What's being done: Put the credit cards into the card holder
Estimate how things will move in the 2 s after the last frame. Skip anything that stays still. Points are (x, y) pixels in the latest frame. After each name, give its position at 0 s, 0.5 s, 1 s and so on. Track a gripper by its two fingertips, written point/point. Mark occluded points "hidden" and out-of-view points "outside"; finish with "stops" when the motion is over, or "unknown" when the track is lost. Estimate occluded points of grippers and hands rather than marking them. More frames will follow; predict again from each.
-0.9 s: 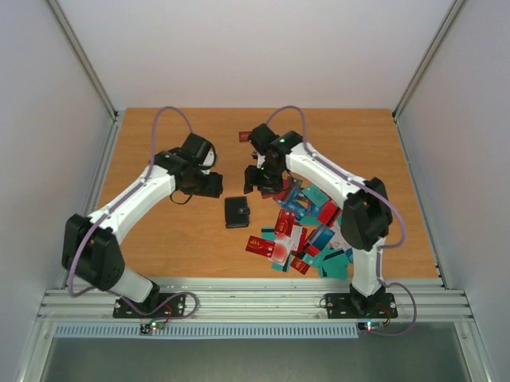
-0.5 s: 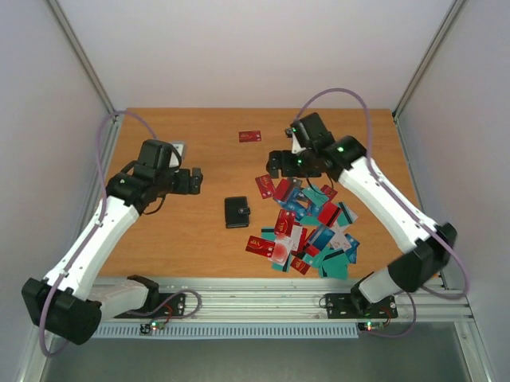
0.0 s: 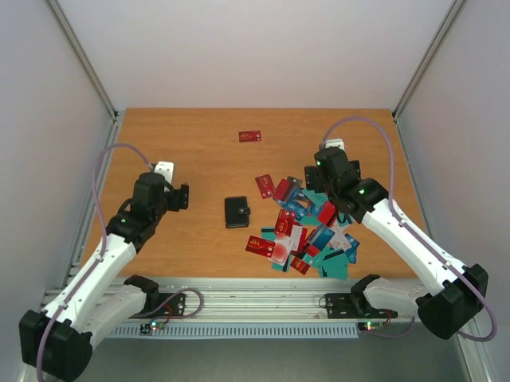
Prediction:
robot's left gripper: (155, 181)/(185, 185) (144, 193)/(174, 193) (141, 190)/(170, 188) (145, 180)/(172, 178) (148, 176)/(175, 176)
robot's right gripper: (313, 170)/(347, 166) (338, 207)/(369, 207) (331, 194)/(360, 193) (333, 186)/(364, 185) (334, 180)/(361, 180)

